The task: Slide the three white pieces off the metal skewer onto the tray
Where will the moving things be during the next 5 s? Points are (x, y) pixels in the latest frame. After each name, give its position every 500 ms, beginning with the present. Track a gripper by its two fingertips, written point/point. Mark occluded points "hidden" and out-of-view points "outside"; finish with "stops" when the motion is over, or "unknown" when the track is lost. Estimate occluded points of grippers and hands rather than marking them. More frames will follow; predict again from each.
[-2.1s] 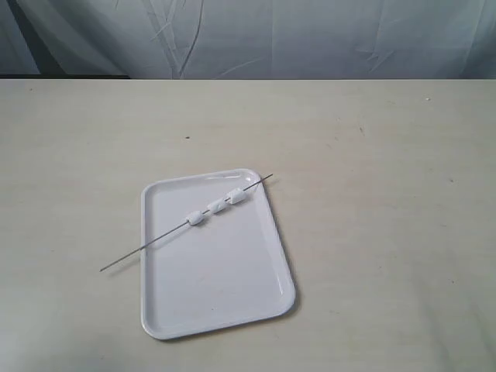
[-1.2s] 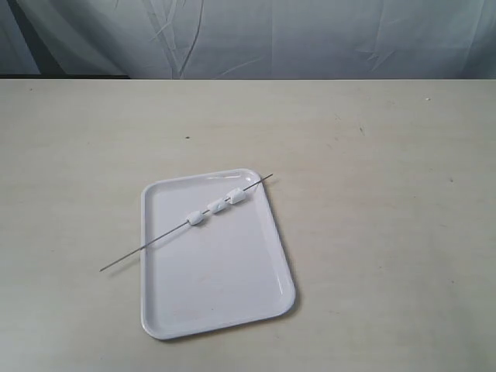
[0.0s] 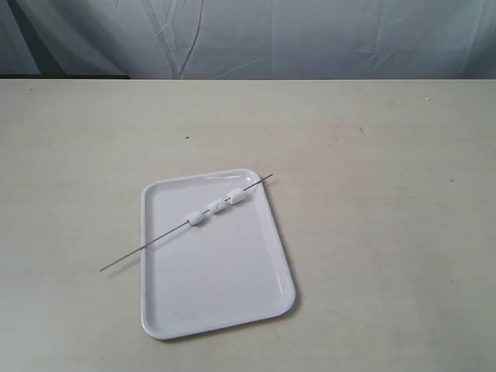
metal skewer: (187, 222) (187, 222) (187, 222) (187, 222) (187, 222) (189, 222) (183, 206) (175, 196) (174, 202) (180, 209) (176, 211)
white marshmallow piece: (236, 196) (236, 196) (236, 196) (236, 196) (237, 196) (238, 195) (228, 174) (216, 157) (217, 156) (227, 159) (227, 144)
white marshmallow piece: (217, 206) (217, 206) (217, 206) (217, 206) (217, 206) (219, 205) (210, 186) (200, 171) (202, 172) (212, 175) (206, 175)
white marshmallow piece: (195, 218) (195, 218) (195, 218) (195, 218) (196, 218) (198, 217) (191, 200) (182, 189) (183, 192) (193, 196) (188, 198)
robot's left gripper: outside outside (101, 107)/(104, 109) (117, 192)/(136, 202) (125, 248)/(138, 271) (127, 257)/(138, 275) (135, 264)/(136, 265) (121, 259)/(123, 259) (126, 262)/(127, 262) (133, 270)/(134, 270) (133, 270)/(134, 271)
robot's right gripper: outside outside outside/(492, 7) (330, 134)/(360, 135) (320, 157)/(348, 158) (320, 159)/(348, 160) (318, 155)/(345, 157) (242, 152)/(267, 167) (221, 168)/(243, 180) (214, 157)/(234, 170) (221, 161)/(230, 167)

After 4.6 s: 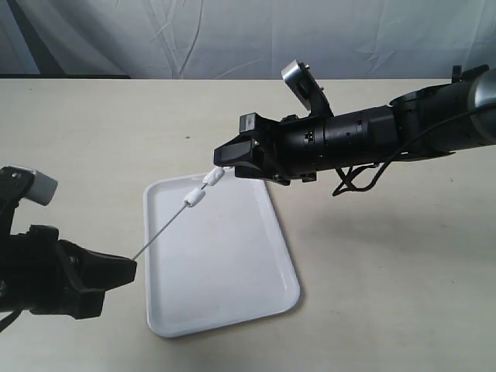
metal skewer: (181, 210) (174, 212) (167, 214) (160, 215) (153, 210) (145, 204) (143, 201) stops
white marshmallow piece: (229, 160) (226, 140) (223, 120) (220, 100) (213, 153) (206, 207) (201, 238) stops
white marshmallow piece: (214, 176) (204, 175) (193, 174) (183, 173) (173, 170) (163, 167) (158, 166) (160, 164) (163, 152) (169, 142) (167, 142)
white marshmallow piece: (195, 197) (186, 198) (177, 200) (168, 202) (159, 198) (149, 194) stops
robot's left gripper: (134, 271)/(135, 271) (133, 270)/(134, 271) (129, 292)/(130, 292) (128, 300)/(129, 300) (114, 286)/(115, 286) (115, 287)/(116, 287) (113, 285)/(114, 286) (120, 292)/(121, 292) stops
robot's right gripper: (214, 157)/(234, 170) (222, 161)/(230, 166) (218, 144)/(225, 148) (217, 99)/(224, 103) (220, 132)/(227, 133) (191, 244)/(211, 243) (144, 192)/(168, 195) (144, 168)/(155, 169) (153, 154)/(163, 156) (156, 145)/(176, 148) (163, 145)/(169, 146)

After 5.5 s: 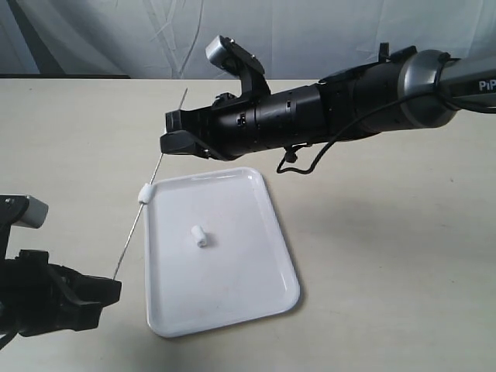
metal skewer: (143, 202) (144, 204) (141, 200) (143, 198) (146, 207) (146, 205) (148, 172) (153, 141) (153, 139) (154, 137) (156, 136)
white marshmallow piece: (166, 143) (169, 143) (164, 136) (168, 129) (222, 29) (227, 191) (218, 228) (211, 226) stops
white marshmallow piece: (146, 194) (147, 195) (143, 195) (145, 191) (146, 205) (121, 270) (129, 237) (141, 207) (142, 206) (144, 193) (150, 163)
robot's left gripper: (118, 293)/(120, 293) (118, 293)/(119, 293) (118, 294)/(119, 295) (118, 293)/(119, 294) (121, 298)/(122, 298) (120, 297)/(121, 297) (127, 275)/(128, 275) (148, 232)/(149, 232) (149, 231)/(150, 231) (149, 230)/(150, 230) (147, 236)/(148, 236)
robot's right gripper: (162, 145)/(170, 146) (156, 144)/(177, 147) (159, 132)/(170, 134) (169, 121)/(176, 123) (220, 16)/(227, 21) (220, 185)/(227, 184) (158, 210)/(176, 216) (144, 196)/(159, 203) (144, 194)/(155, 199) (136, 203)/(141, 205) (131, 191)/(135, 192)

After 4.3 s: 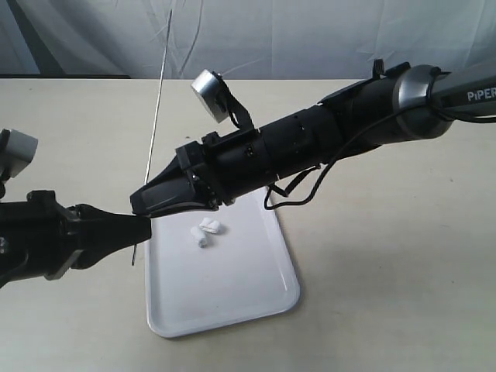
metal skewer: (153, 138) (155, 137) (158, 135) (172, 146) (172, 190) (163, 198) (165, 224) (176, 270) (181, 278) stops
white marshmallow piece: (200, 236) (200, 236) (200, 236) (200, 236) (200, 236) (200, 236) (193, 238) (181, 240) (172, 238) stops
white marshmallow piece: (142, 205) (148, 175) (154, 145) (201, 44) hidden hidden hidden (215, 234) stops
robot's left gripper: (149, 229)/(150, 229) (148, 230)/(149, 230) (147, 244)/(148, 244) (150, 260)/(151, 260) (145, 291)/(146, 291) (135, 278)/(136, 278) (136, 313)/(138, 313) (152, 337)/(154, 337) (160, 311)/(170, 315) (68, 228)/(78, 255) outside
robot's right gripper: (133, 203)/(146, 207) (134, 196)/(139, 198) (145, 151)/(149, 152) (208, 31)/(211, 34) outside (247, 176)/(251, 175) (211, 227)/(230, 219) (217, 181)/(235, 169) (281, 80)/(282, 80) (471, 102)/(471, 102) outside

